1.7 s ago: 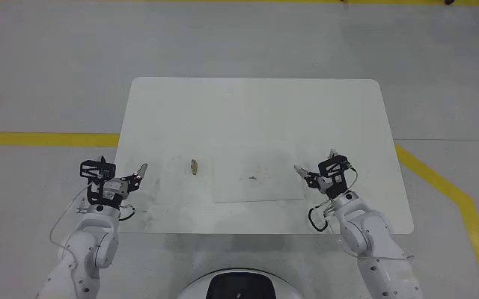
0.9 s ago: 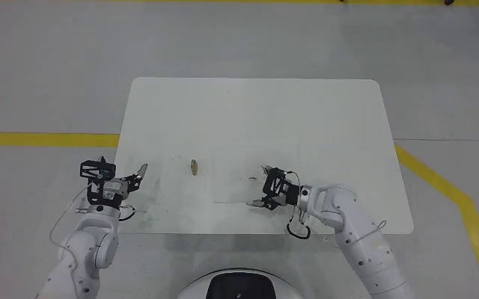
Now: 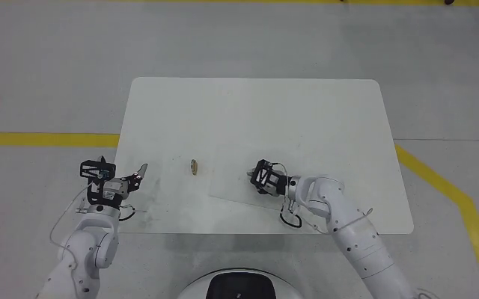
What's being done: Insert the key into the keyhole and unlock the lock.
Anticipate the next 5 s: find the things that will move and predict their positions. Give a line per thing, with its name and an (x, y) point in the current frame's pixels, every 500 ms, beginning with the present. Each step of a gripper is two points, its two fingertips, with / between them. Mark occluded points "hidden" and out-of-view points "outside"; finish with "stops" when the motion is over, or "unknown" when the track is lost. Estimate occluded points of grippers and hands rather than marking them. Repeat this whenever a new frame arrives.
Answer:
small silver key: hidden hidden (277, 157) (273, 141) (268, 136) (268, 139) (267, 142) (267, 145) stops
robot's left gripper: (99, 159)/(148, 166) (99, 159)/(148, 166) (99, 159)/(148, 166) (142, 154)/(161, 186) (211, 148)/(203, 170) (250, 149)/(260, 161) (260, 148)/(266, 153) (262, 151)/(262, 151) (258, 150)/(258, 150) (254, 149)/(263, 161) (262, 153)/(267, 159)
robot's right gripper: (247, 176)/(247, 176) (256, 154)/(257, 154) (275, 155)/(275, 154) (277, 126)/(277, 126) (272, 126)/(272, 126) (270, 132)/(270, 132) (267, 133)/(267, 133) (269, 133)/(269, 133) (274, 136)/(274, 136) (270, 135)/(270, 135) (268, 137)/(268, 136)

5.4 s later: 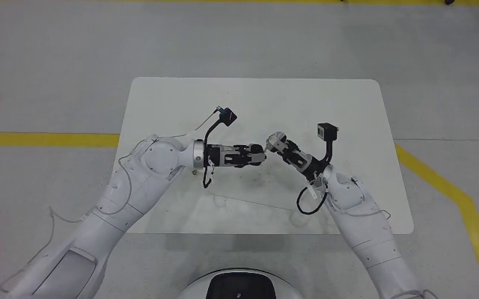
small silver key: (266, 148) (263, 144) (262, 145) (260, 148) (259, 151) (259, 154) (259, 157) (264, 154) (275, 146) (288, 137) (290, 135)
robot's left gripper: (264, 154)/(267, 157) (260, 148)/(260, 148) (257, 147)/(258, 148) (254, 145)/(257, 148) (256, 147)/(258, 149) (256, 150)/(256, 150) (257, 153)/(257, 153) (253, 148)/(260, 156) (196, 129)/(221, 154) (170, 159)/(209, 180) (178, 162)/(203, 174)
robot's right gripper: (269, 137)/(269, 137) (269, 139)/(269, 139) (268, 142)/(268, 142) (263, 148)/(263, 148) (261, 151)/(261, 151) (263, 154)/(262, 150) (260, 155)/(260, 154) (259, 158)/(259, 158) (293, 140)/(293, 140) stops

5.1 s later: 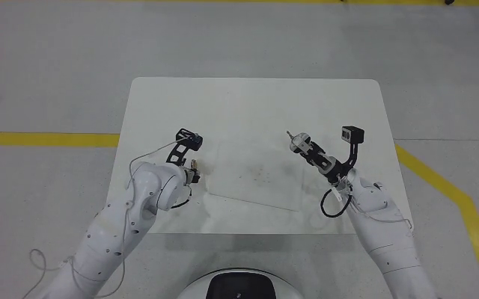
small silver key: (290, 135) (290, 135) (290, 135) (290, 135) (290, 135) (282, 123) (272, 115) (262, 122) (253, 129) (250, 128) (249, 129)
brass padlock: (194, 167) (194, 167) (197, 165) (199, 160) (202, 154) (199, 129) (208, 121) (224, 130) (236, 137) (242, 144) (240, 149)
robot's left gripper: (180, 163)/(201, 173) (184, 160)/(199, 166) (191, 164)/(192, 164) (196, 154)/(197, 154) (194, 151)/(194, 151) (195, 135)/(195, 135) (194, 110)/(194, 110) (220, 130)/(220, 129) (235, 138)/(234, 138) (241, 150)/(241, 149) (245, 160)/(245, 159)
robot's right gripper: (294, 138)/(294, 138) (294, 138)/(294, 138) (294, 138)/(294, 138) (294, 138)/(294, 138) (294, 138)/(294, 138) (287, 121)/(287, 121) (279, 117)/(279, 117) (267, 123)/(267, 123) (255, 134)/(255, 134) (255, 131)/(254, 131) (249, 133)/(249, 133)

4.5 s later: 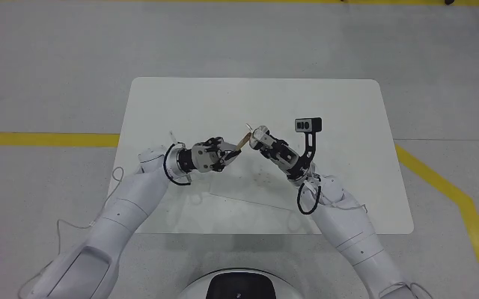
small silver key: (250, 128) (249, 129) (249, 128) (251, 126) (237, 140) (253, 134) (249, 133) (241, 136) (237, 142) (234, 145) (233, 145)
brass padlock: (242, 144) (240, 149) (239, 155) (241, 161) (232, 159) (224, 140) (220, 131) (218, 127) (221, 127) (226, 130) (226, 132)
robot's left gripper: (241, 150)/(241, 149) (245, 160)/(245, 159) (243, 153)/(243, 153) (241, 161)/(241, 161) (237, 151)/(237, 151) (229, 130)/(229, 129) (227, 120)/(227, 120) (221, 118)/(221, 118) (225, 117)/(225, 116) (230, 122)/(230, 121) (230, 123)/(230, 123)
robot's right gripper: (255, 131)/(254, 131) (249, 133)/(249, 133) (256, 130)/(255, 130) (255, 126)/(255, 126) (241, 142)/(241, 142) (256, 138)/(256, 137) (254, 134)/(254, 134) (246, 137)/(246, 136) (244, 144)/(244, 144) (236, 148)/(236, 148) (235, 147)/(235, 147)

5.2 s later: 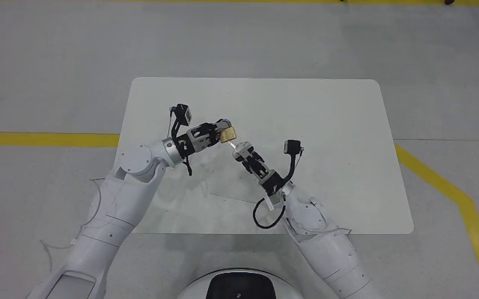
small silver key: (233, 146) (233, 146) (234, 144) (234, 141) (237, 140) (240, 138) (241, 137) (240, 138) (239, 138) (240, 140) (242, 143)
brass padlock: (227, 132) (225, 129) (228, 127) (231, 126) (229, 126) (231, 127) (232, 128) (233, 130) (232, 130) (233, 132) (236, 136)
robot's left gripper: (231, 124)/(231, 123) (228, 120)/(228, 120) (229, 119)/(229, 119) (232, 116)/(232, 116) (229, 115)/(229, 115) (231, 117)/(231, 116) (232, 118)/(232, 118) (237, 123)/(237, 123) (234, 121)/(234, 121) (238, 126)/(237, 126) (241, 130)/(241, 130)
robot's right gripper: (237, 144)/(237, 144) (237, 143)/(237, 143) (236, 145)/(236, 145) (238, 141)/(238, 141) (242, 140)/(242, 140) (242, 138)/(243, 138) (243, 136)/(243, 136) (242, 136)/(242, 136) (243, 138)/(248, 140) (257, 151)/(252, 143) (246, 141)/(246, 141)

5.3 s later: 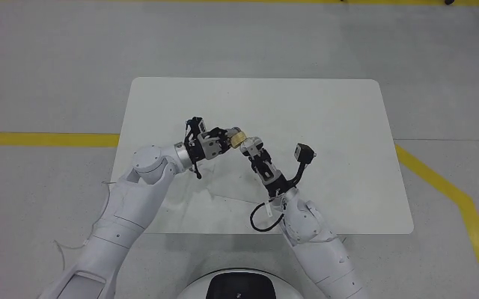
small silver key: (242, 144) (238, 138) (237, 138) (237, 140) (237, 141) (237, 141) (238, 141) (241, 138) (245, 162) (243, 179) (236, 179)
brass padlock: (237, 138) (233, 131) (232, 130) (232, 130) (231, 130) (231, 130) (230, 130) (230, 129) (238, 154) (238, 170) (230, 169)
robot's left gripper: (242, 131)/(242, 131) (240, 128)/(240, 128) (224, 113)/(224, 113) (230, 119)/(230, 118) (233, 120)/(233, 120) (233, 120)/(233, 120) (232, 120)/(232, 120) (228, 119)/(228, 119) (236, 133)/(236, 133) (235, 170)/(237, 171) (215, 147)/(226, 144)
robot's right gripper: (246, 139)/(246, 139) (248, 141)/(248, 140) (251, 153)/(255, 140) (246, 137)/(235, 151) (242, 137)/(238, 142) (240, 139)/(240, 139) (239, 142)/(238, 143) (260, 130)/(252, 139) (320, 121)/(272, 153) (324, 119)/(275, 146) (321, 119)/(274, 147)

